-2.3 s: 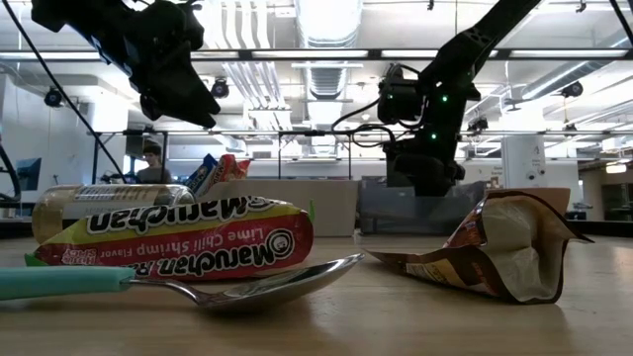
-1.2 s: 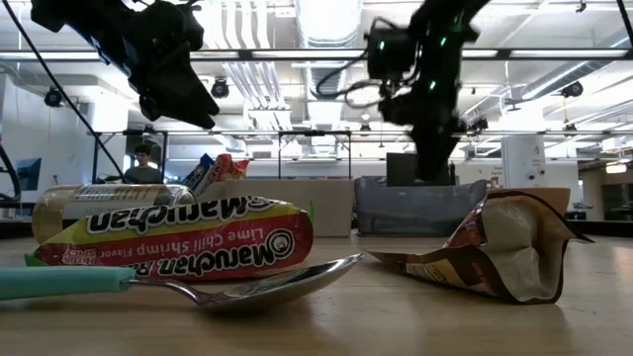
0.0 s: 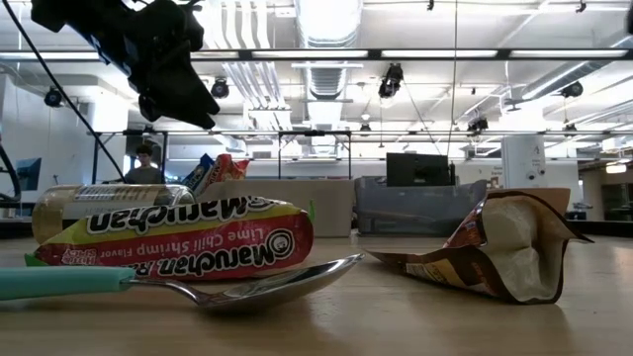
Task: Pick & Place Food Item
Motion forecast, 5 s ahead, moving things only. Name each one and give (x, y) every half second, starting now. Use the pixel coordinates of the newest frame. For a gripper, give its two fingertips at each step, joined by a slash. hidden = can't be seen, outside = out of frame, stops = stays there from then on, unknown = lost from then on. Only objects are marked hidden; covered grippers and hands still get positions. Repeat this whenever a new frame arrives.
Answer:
small white bottle: hidden hidden hidden hidden hidden hidden hidden hidden hidden (587, 97) (441, 105)
robot's left gripper: (214, 126)/(217, 112) (219, 116)/(223, 100) (219, 116)/(222, 100) (219, 116)/(222, 100) (219, 116)/(222, 100) (219, 116)/(222, 100) (218, 116)/(222, 100) (219, 116)/(222, 100) (219, 115)/(222, 98) (238, 84)/(242, 56) (255, 57)/(259, 19)
robot's right gripper: outside outside outside outside outside outside outside outside outside outside/(616, 100) (441, 105)/(436, 96)

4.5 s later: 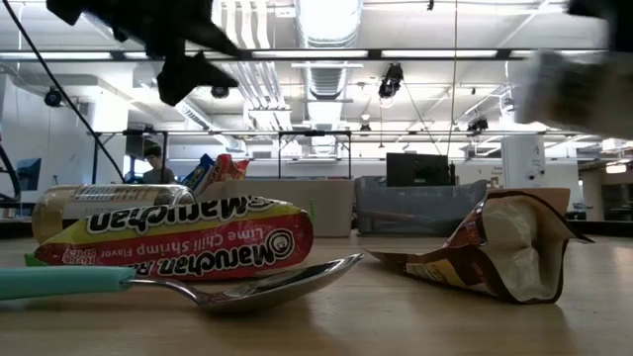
small white bottle: (587, 97) (441, 105) (413, 99) (385, 93) (362, 88) (360, 86) (356, 85) (350, 83) (343, 77) (340, 87) (311, 98)
robot's left gripper: (238, 84)/(242, 56) (255, 57)/(259, 19) (293, 76)/(301, 41) (318, 83)/(328, 50) (321, 81)/(330, 47) (318, 83)/(329, 40) (317, 87)/(331, 22) (319, 88)/(335, 25) (321, 83)/(333, 41) (319, 81)/(328, 51) (292, 93)/(302, 74)
robot's right gripper: outside/(616, 100) (441, 105)/(436, 96) (388, 92)/(390, 84) (362, 86)/(366, 79) (358, 88)/(363, 81) (357, 87)/(362, 81) (356, 87)/(361, 81) (346, 81)/(352, 76) (340, 75)/(347, 70) (336, 75)/(344, 69) (346, 80)/(361, 71)

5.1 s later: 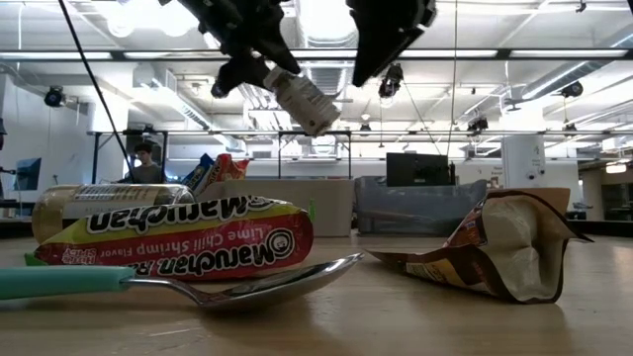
small white bottle: (304, 101) (277, 123) (268, 145) (264, 167) (260, 187) (259, 195) stops
robot's left gripper: (286, 91)/(295, 74) (264, 104)/(273, 95) (269, 138)/(275, 135) (268, 157)/(272, 156) (260, 167)/(262, 165) (254, 174)/(256, 172) (249, 182)/(249, 180) (252, 182)/(253, 180) (250, 180)/(252, 181) (250, 139)/(251, 135) (226, 159)/(210, 156)
robot's right gripper: (357, 85)/(374, 76) (400, 129)/(411, 114) (413, 160)/(421, 138) (421, 179)/(428, 156) (423, 184)/(430, 161) (418, 184)/(426, 161) (416, 184)/(425, 162) (417, 185)/(425, 163) stops

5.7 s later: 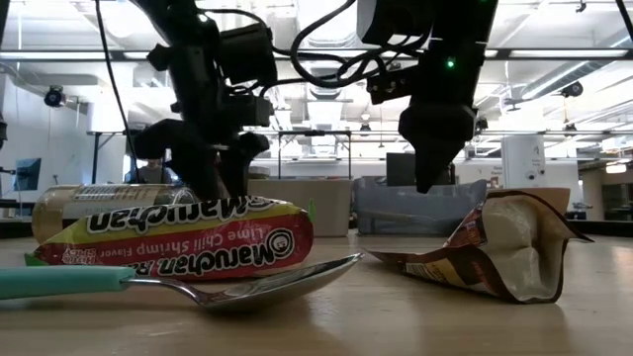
orange-handled spoon: hidden hidden hidden hidden (224, 188) (251, 112) (272, 36) (276, 2) hidden hidden hidden
robot's left gripper: (242, 207)/(217, 213) (244, 227)/(218, 233) (239, 238)/(216, 244) (222, 243)/(218, 243) (219, 225)/(219, 225) (250, 119)/(250, 118) (296, 2)/(295, 2) outside outside outside outside
robot's right gripper: (422, 191)/(429, 171) (418, 190)/(426, 171) (419, 191)/(427, 173) (419, 191)/(426, 173) (413, 183)/(424, 167) (392, 128)/(405, 125) (341, 21)/(352, 45) outside outside outside outside

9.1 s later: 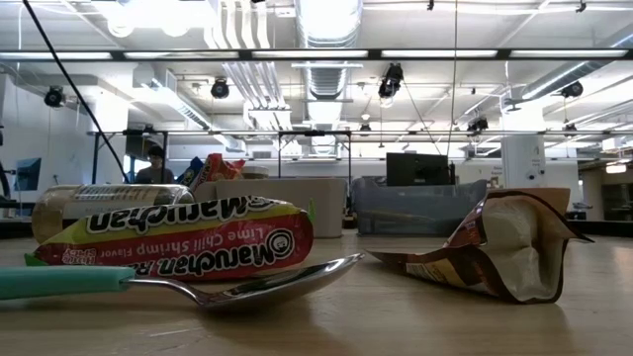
orange-handled spoon: hidden hidden hidden hidden hidden (274, 5) (287, 2) hidden hidden hidden hidden
robot's left gripper: outside outside outside outside outside (236, 41)/(236, 41) (269, 26)/(269, 26) (271, 7)/(271, 7) outside outside outside
robot's right gripper: outside outside outside outside outside (360, 15)/outside (340, 19)/outside outside (306, 10)/outside outside outside

